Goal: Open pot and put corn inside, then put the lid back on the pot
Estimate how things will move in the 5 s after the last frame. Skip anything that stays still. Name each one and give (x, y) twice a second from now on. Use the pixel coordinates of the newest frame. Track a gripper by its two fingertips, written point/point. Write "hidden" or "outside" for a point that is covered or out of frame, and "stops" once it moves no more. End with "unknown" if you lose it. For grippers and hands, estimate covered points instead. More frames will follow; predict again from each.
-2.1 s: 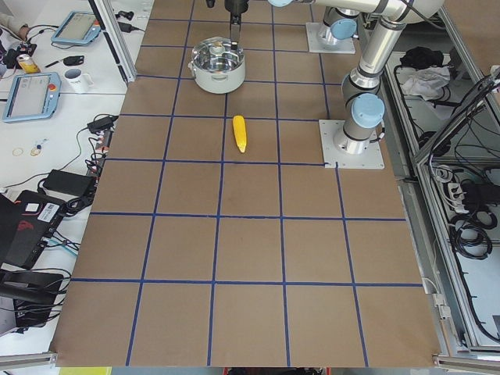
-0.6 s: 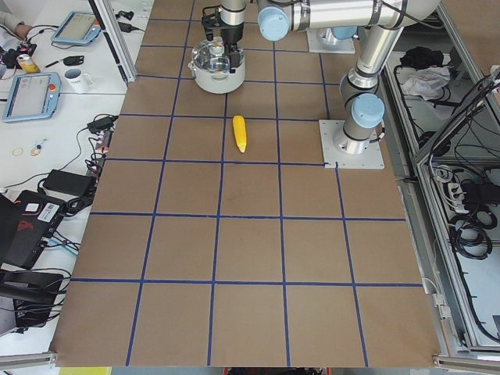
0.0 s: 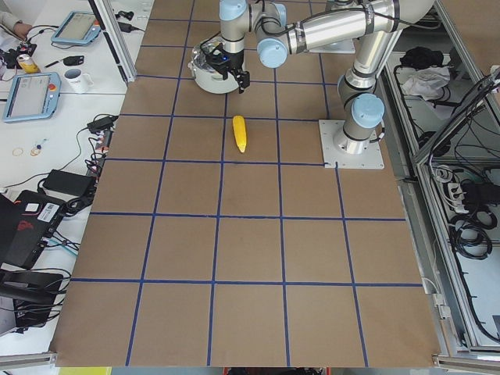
yellow corn cob: (240, 134) (240, 134) (240, 134) (240, 134) (240, 134) (240, 134) (240, 134) (240, 134) (240, 134) (238, 127) (234, 118)
glass pot lid: (217, 54) (217, 54) (217, 54) (217, 54) (217, 54) (217, 54) (217, 54) (217, 54) (217, 54) (222, 40) (229, 22)
robot's left gripper: (240, 91)/(225, 78) (250, 100)/(231, 94) (246, 110)/(226, 108) (242, 119)/(222, 121) (243, 121)/(223, 125) (244, 123)/(225, 127) (247, 124)/(228, 129) (250, 126)/(231, 131) (250, 127)/(232, 132) (249, 128)/(234, 132) (248, 126)/(240, 129)
robot's right gripper: outside (200, 29)/(205, 18) (205, 47)/(210, 36) (208, 53)/(212, 42) (210, 52)/(215, 41) (211, 52)/(215, 42) (212, 53)/(215, 43) (212, 53)/(215, 45) (212, 52)/(215, 46) (212, 46)/(214, 40) (223, 14)/(225, 8)

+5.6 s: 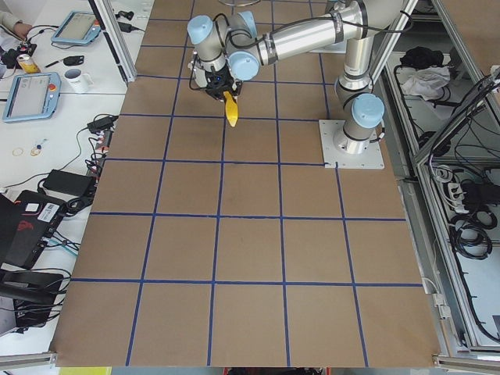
yellow corn cob: (230, 108) (223, 76) (217, 53) (215, 51) (215, 51) (216, 53) (216, 53) (216, 54) (216, 57) (216, 60) (216, 63)
robot's left gripper: (236, 104)/(228, 106) (221, 64)/(214, 65) (222, 52)/(216, 52) (219, 49)/(212, 48) (218, 49)/(212, 48) (219, 50)/(213, 50) (219, 51)/(213, 51) (219, 52)/(213, 52) (222, 50)/(209, 50) (224, 44)/(205, 43) (222, 42)/(201, 40)

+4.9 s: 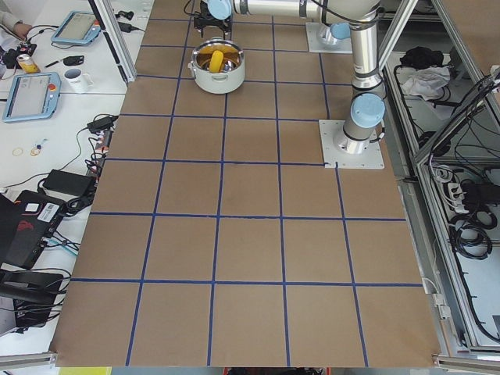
robot's left gripper: (223, 40)/(203, 38) (219, 48)/(197, 45) (227, 47)/(205, 42) (230, 47)/(211, 37) (225, 53)/(213, 39) (220, 57)/(214, 42) (219, 56)/(217, 40) (223, 57)/(223, 42) (221, 59)/(222, 43) stops
robot's right gripper: outside outside outside (209, 33)/(210, 27) (207, 44)/(208, 38) (208, 47)/(210, 41) (210, 48)/(212, 42) stops

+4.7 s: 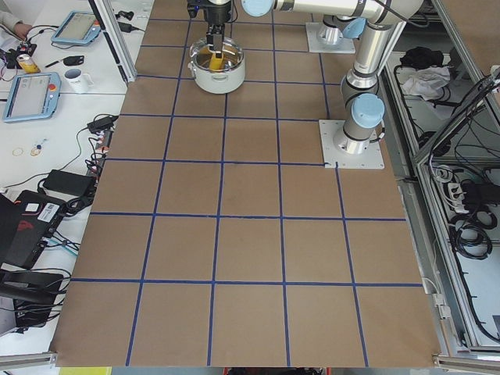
robot's right gripper: (211, 50)/(213, 44) (211, 49)/(214, 43) (213, 51)/(216, 45) (213, 51)/(216, 45) (212, 50)/(215, 44) (212, 50)/(215, 44) (212, 51)/(215, 45) (213, 51)/(215, 45) (213, 52)/(216, 45) (213, 39)/(216, 28) (228, 8)/outside

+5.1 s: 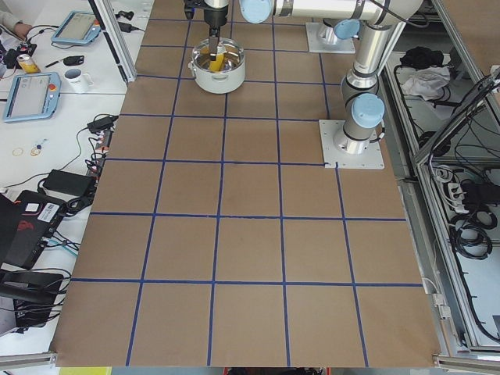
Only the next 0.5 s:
robot's right gripper: (232, 1)/outside outside

